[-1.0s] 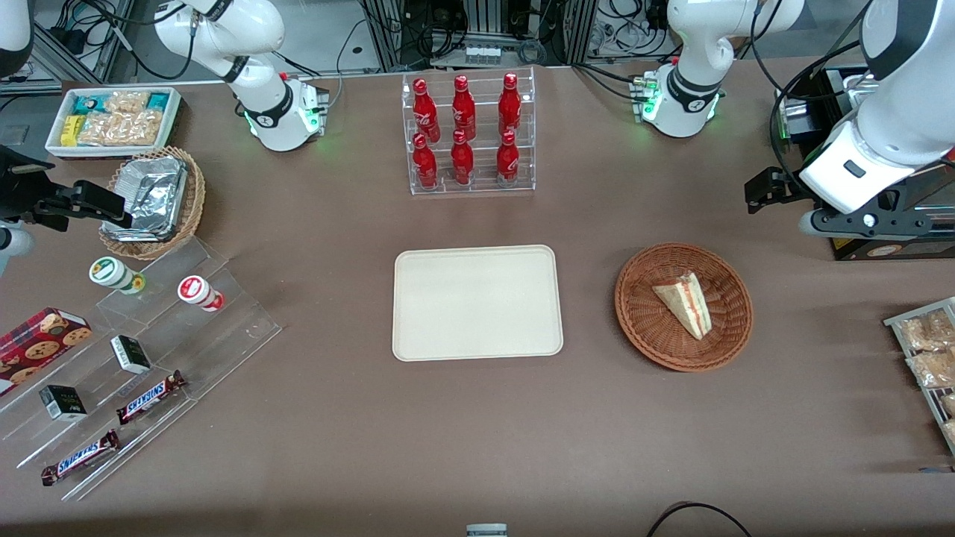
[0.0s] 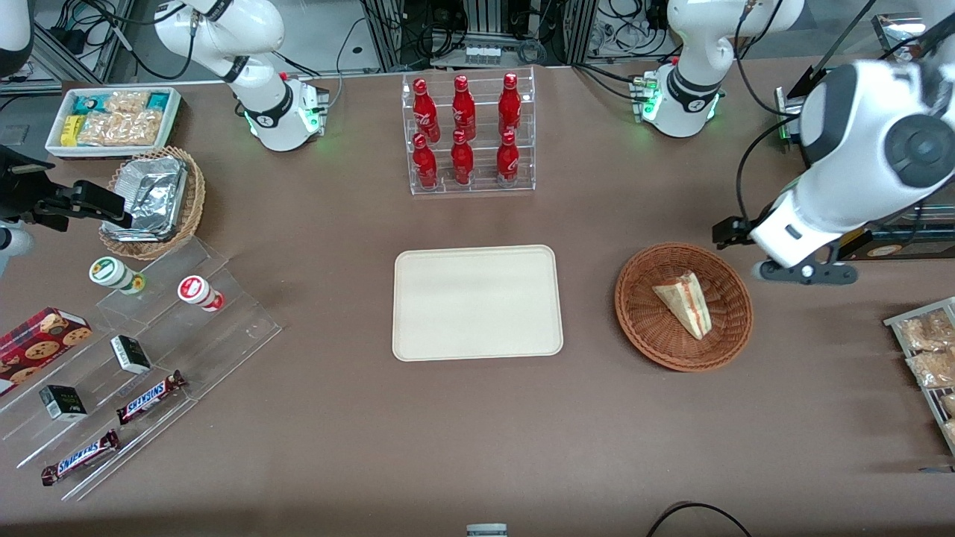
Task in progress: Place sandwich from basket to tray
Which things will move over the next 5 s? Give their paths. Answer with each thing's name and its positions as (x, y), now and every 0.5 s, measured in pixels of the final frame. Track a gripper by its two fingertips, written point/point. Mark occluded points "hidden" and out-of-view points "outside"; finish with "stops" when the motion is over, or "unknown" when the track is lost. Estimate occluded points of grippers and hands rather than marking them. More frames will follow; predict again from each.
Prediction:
triangular sandwich: (685, 303) (685, 303) (685, 303) (685, 303) (671, 302) (638, 299) (604, 297) (552, 292) (492, 286) (489, 291) (485, 297)
gripper: (721, 245)/(773, 247) (693, 268)/(739, 267) (686, 291)/(719, 269) (677, 303)/(703, 276) (669, 302)/(692, 278) (679, 295)/(689, 286) (633, 281)/(640, 277) (539, 266)/(547, 264) (486, 266)/(494, 264) (485, 281)/(492, 279) (481, 283)/(488, 281)

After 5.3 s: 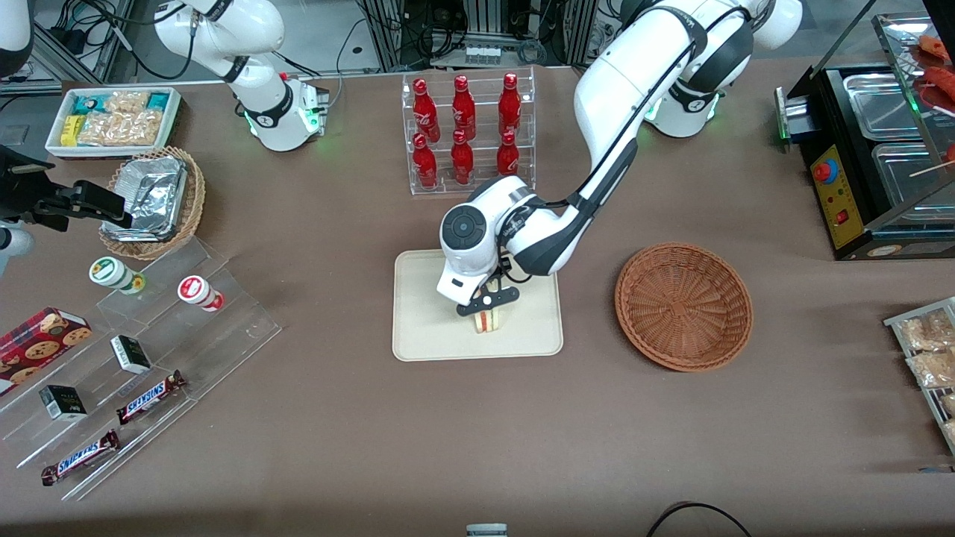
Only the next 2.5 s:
gripper: (476, 286)/(488, 282) (463, 297)/(503, 283) (517, 314)/(560, 296) (600, 298)/(647, 289) (687, 252)/(739, 251) (760, 217)/(820, 221)

